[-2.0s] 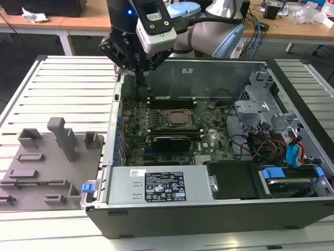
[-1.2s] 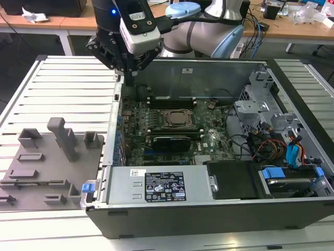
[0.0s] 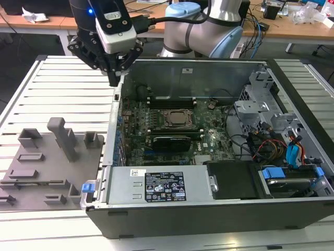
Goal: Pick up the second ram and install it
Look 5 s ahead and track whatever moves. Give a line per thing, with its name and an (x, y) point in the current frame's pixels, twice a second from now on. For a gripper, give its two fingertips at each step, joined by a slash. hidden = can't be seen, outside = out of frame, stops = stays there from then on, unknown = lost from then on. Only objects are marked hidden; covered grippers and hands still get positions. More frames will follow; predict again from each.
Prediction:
black robot gripper: (112, 85)/(116, 85) (105, 85)/(108, 85) (96, 85)/(100, 85) (88, 86)/(92, 86) (82, 86)/(86, 86) (76, 86)/(81, 86) (73, 86)/(77, 86) (69, 86)/(73, 86) (64, 86)/(68, 86) (60, 86)/(63, 86) (55, 86)/(59, 86)

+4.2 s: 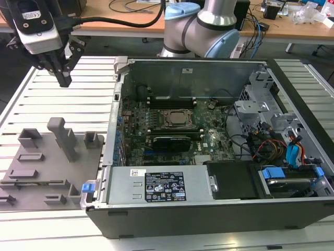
black robot gripper: (63, 86)/(66, 86) (58, 86)/(62, 86) (53, 86)/(57, 86) (51, 86)/(55, 86) (44, 86)/(48, 86) (36, 86)/(40, 86) (28, 87)/(32, 87) (25, 87)/(29, 87) (23, 88)/(27, 88) (21, 90)/(24, 90) (18, 93)/(22, 93)

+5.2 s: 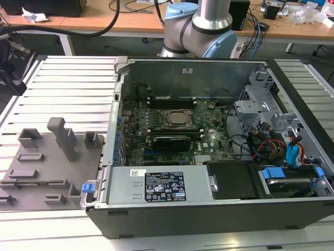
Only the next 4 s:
black robot gripper: (17, 95)/(20, 95) (14, 98)/(17, 98) (11, 101)/(15, 101) (8, 104)/(12, 104) (6, 108)/(9, 108) (3, 112)/(6, 112) (1, 116)/(4, 116) outside outside

